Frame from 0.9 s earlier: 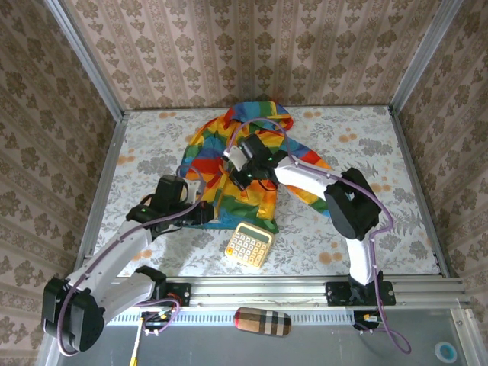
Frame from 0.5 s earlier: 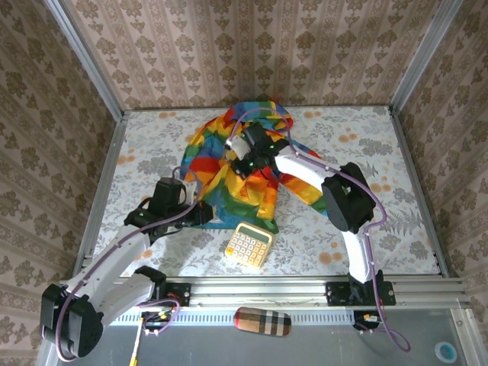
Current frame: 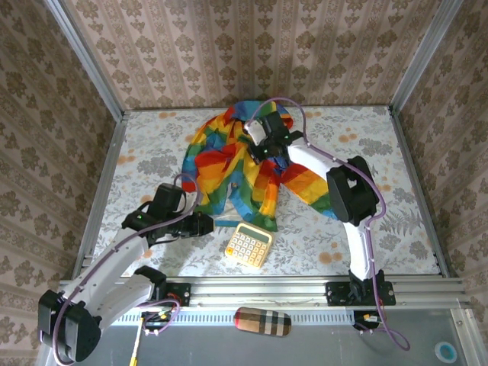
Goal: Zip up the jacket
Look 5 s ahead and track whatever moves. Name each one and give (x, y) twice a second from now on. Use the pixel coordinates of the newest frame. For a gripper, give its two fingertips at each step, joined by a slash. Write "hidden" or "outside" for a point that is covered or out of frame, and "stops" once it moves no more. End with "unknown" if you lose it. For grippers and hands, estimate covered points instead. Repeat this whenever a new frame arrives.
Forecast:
robot's left gripper: (210, 227)/(214, 227) (207, 204)/(221, 204) (214, 200)/(230, 202) (223, 202)/(224, 202) (218, 214)/(219, 214) (214, 222)/(214, 222) (209, 227)/(210, 227) (202, 227)/(202, 227) (199, 213)/(200, 213) (191, 202)/(192, 201) (166, 188)/(178, 183)
robot's right gripper: (250, 151)/(250, 151) (239, 169)/(239, 169) (238, 169)/(238, 169) (239, 169)/(239, 169) (233, 164)/(233, 164) (232, 153)/(232, 153) (241, 135)/(241, 135) (255, 115)/(255, 115) (265, 112)/(265, 112) (269, 112)/(269, 112) (276, 111)/(283, 109)

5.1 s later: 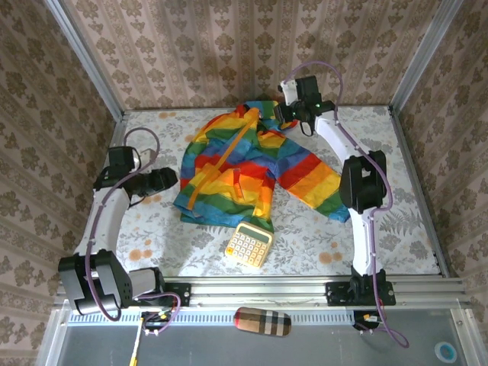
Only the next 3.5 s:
robot's left gripper: (163, 184)/(176, 179) (138, 165)/(163, 160) (135, 173)/(162, 170) (142, 175)/(171, 175) (141, 181)/(168, 179) (143, 175)/(170, 174) (147, 172)/(173, 172) (149, 173)/(174, 173)
robot's right gripper: (278, 110)/(284, 108) (292, 129)/(305, 125) (317, 159)/(345, 158) (330, 167)/(358, 168) (331, 163)/(358, 163) (326, 175)/(352, 175) (326, 170)/(352, 171) (326, 170)/(352, 171)

